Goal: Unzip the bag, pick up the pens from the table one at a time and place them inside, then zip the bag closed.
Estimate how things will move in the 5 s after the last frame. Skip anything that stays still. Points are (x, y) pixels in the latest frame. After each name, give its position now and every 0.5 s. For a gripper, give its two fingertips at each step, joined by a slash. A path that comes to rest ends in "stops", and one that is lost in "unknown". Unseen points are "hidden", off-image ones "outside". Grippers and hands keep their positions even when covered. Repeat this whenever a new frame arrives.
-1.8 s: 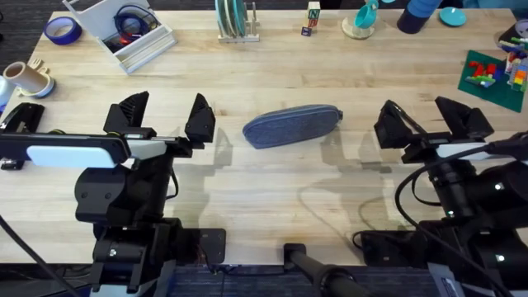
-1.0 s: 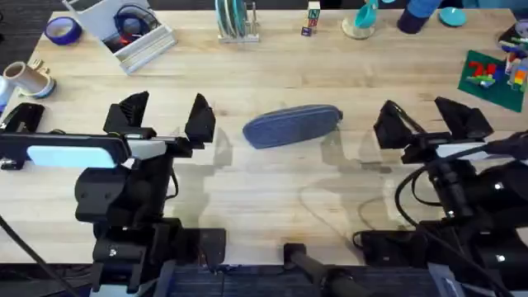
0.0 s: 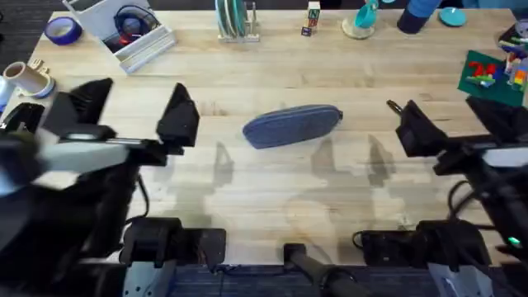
robot's left gripper: (112, 80)/(174, 84) (65, 52)/(147, 58) (64, 25)/(146, 31) (67, 26)/(147, 31) (78, 41)/(154, 46) (127, 47)/(190, 82) (136, 58)/(194, 98) (172, 65)/(211, 120) (218, 81)/(233, 123) (241, 103)/(252, 140) (250, 110)/(259, 143)
robot's right gripper: (414, 102)/(469, 98) (446, 98)/(514, 92) (457, 88)/outside (449, 83)/(517, 74) (443, 85)/(509, 75) (443, 85)/(509, 75) (443, 85)/(509, 75) (443, 85)/(509, 75) (441, 94)/(506, 84) stops

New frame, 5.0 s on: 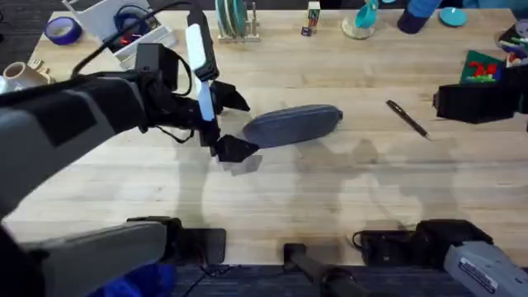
robot's left gripper: (250, 110)/(259, 143) (253, 114)/(261, 145) (256, 124)/(257, 127) stops
robot's right gripper: (441, 95)/(505, 85) (441, 95)/(505, 85) (441, 95)/(505, 86) (434, 106)/(494, 75) (414, 126)/(445, 70) (391, 129)/(397, 80) (385, 133)/(382, 88) (380, 141)/(365, 101) (372, 135)/(356, 99) (360, 130)/(346, 95) (349, 140)/(334, 108)

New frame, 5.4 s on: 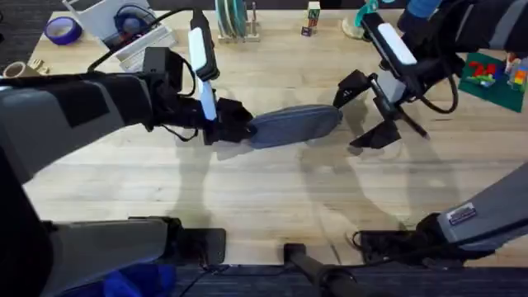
robot's right gripper: (350, 143)/(334, 111) (350, 143)/(334, 111) (347, 137)/(336, 115) (342, 126)/(342, 126) (342, 126)/(342, 126) (343, 130)/(343, 130) (348, 122)/(348, 122) (342, 116)/(342, 116) (335, 111)/(335, 111) (311, 116)/(311, 116) (285, 117)/(285, 117)

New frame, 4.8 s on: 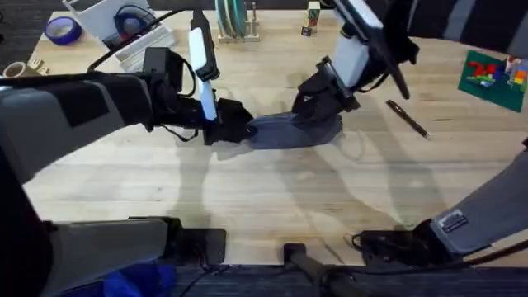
robot's left gripper: (257, 126)/(257, 126) (257, 126)/(257, 126) (257, 126)/(257, 126) (257, 126)/(257, 126) (256, 121)/(258, 132) (253, 110)/(261, 142) (254, 107)/(263, 136) (240, 96)/(253, 132) (222, 113)/(243, 166) (213, 121)/(242, 175) (213, 121)/(243, 175)
robot's right gripper: (293, 118)/(293, 118) (269, 118)/(269, 117) (263, 118)/(263, 118) (266, 125)/(259, 111) (271, 136)/(253, 100) (271, 136)/(253, 100) (277, 138)/(259, 100) (295, 133)/(278, 87) (319, 135)/(314, 83) (362, 151)/(374, 97) (378, 160)/(393, 104)

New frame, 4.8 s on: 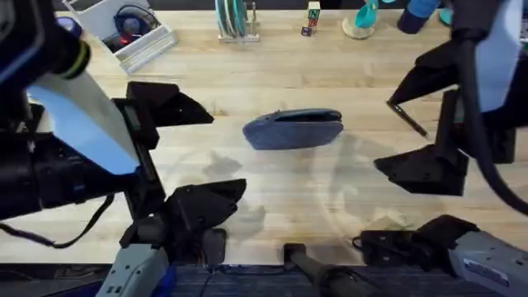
robot's right gripper: (376, 158)/(391, 102) (378, 159)/(393, 104) (398, 136)/(435, 95) (432, 113)/(435, 111) (402, 114)/(402, 114) (361, 102)/(361, 102) (333, 112)/(333, 112) (328, 114)/(328, 114) (321, 113)/(321, 113) (321, 115)/(321, 115) (317, 120)/(317, 120)

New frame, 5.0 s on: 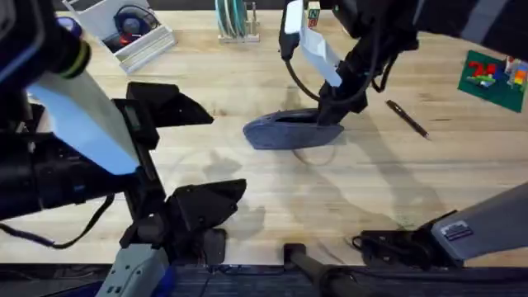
robot's right gripper: (317, 120)/(317, 120) (311, 125)/(311, 125) (309, 142)/(309, 113) (309, 142)/(309, 113) (311, 132)/(316, 103) (320, 105)/(333, 73) (342, 100)/(367, 67) (367, 102)/(402, 76) (380, 125)/(418, 107) (389, 125)/(426, 115) (404, 120)/(439, 107)

